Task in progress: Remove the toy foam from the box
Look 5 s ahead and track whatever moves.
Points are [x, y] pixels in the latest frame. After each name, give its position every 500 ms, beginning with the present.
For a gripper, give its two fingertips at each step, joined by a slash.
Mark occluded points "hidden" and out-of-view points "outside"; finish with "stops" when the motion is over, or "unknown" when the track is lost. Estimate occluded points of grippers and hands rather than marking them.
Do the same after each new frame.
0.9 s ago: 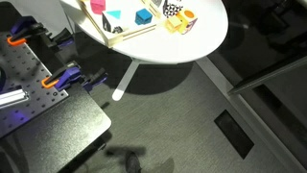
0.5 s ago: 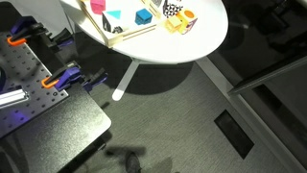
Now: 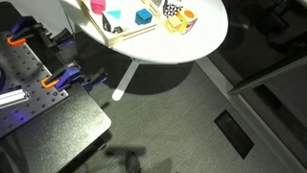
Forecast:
black robot gripper: outside outside outside outside outside outside outside outside [122, 11]/[110, 1] [123, 16]/[112, 4] [120, 19]/[111, 8]

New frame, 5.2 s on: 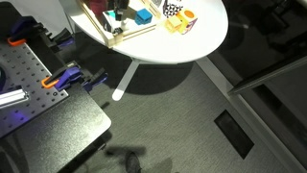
white foam cube with teal triangle and zebra: [114, 22] [120, 22] [128, 12] [139, 10] [150, 15] [160, 19] [164, 26] [162, 33] stops
black robot gripper: [118, 20]/[111, 10] [123, 15]/[119, 9] [130, 4]/[127, 0] [141, 1]/[138, 0] [151, 6]/[149, 1] [160, 11]/[158, 6] [165, 19]/[163, 13] [162, 28]/[159, 20] [158, 23]/[154, 12] [153, 8]/[151, 0] outside

